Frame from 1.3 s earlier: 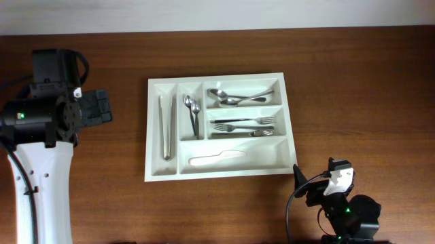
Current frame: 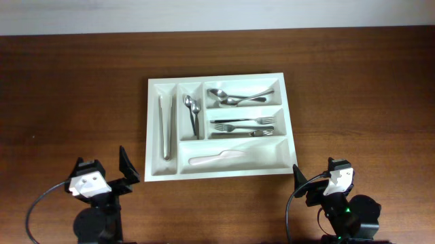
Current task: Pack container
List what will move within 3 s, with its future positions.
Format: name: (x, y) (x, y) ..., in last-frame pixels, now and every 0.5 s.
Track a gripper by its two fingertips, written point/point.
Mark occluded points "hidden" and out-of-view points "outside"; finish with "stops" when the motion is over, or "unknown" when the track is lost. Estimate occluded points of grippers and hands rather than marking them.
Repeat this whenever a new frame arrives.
robot's left gripper: (82, 158)/(120, 147) (92, 164)/(128, 154) stops

